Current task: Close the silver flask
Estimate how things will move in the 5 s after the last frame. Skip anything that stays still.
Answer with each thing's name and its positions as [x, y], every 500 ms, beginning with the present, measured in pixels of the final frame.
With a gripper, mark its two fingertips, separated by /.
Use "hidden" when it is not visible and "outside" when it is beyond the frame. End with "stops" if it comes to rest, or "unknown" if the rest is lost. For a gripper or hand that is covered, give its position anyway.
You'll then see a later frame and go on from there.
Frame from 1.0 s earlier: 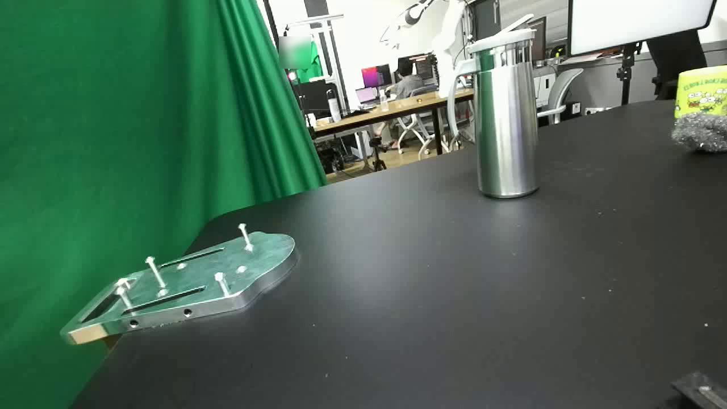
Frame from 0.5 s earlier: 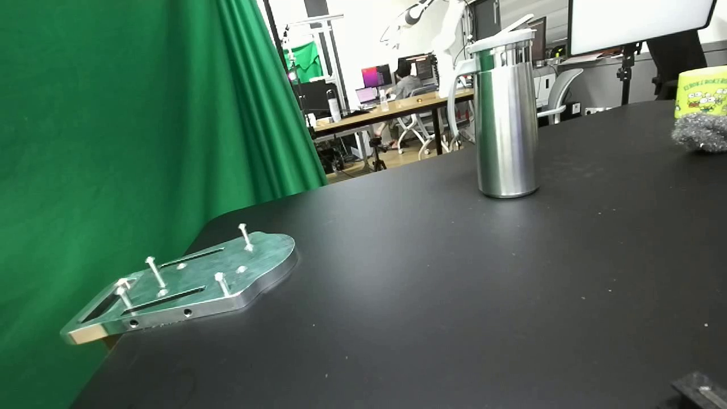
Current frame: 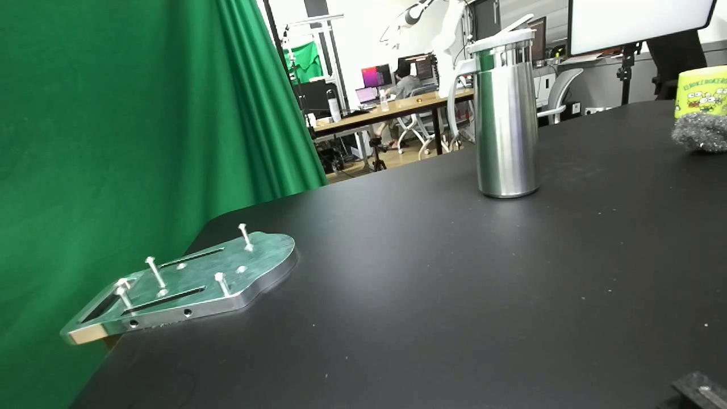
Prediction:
black robot gripper: outside outside outside outside outside outside [540, 9]/[579, 0] [545, 25]/[584, 13] [543, 28]/[582, 15] [534, 16]/[573, 8] [525, 4]/[565, 1]

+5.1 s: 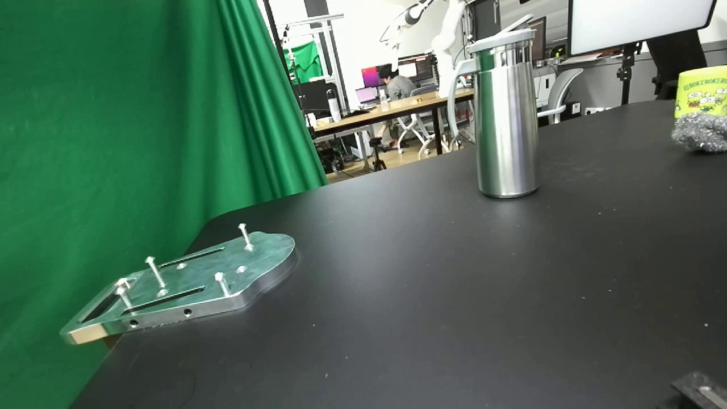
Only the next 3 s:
black robot gripper: [524, 2]/[563, 0] [521, 10]/[561, 0] [522, 11]/[562, 0] [525, 8]/[565, 0] [530, 13]/[569, 3] [538, 19]/[577, 23] [540, 20]/[579, 27]

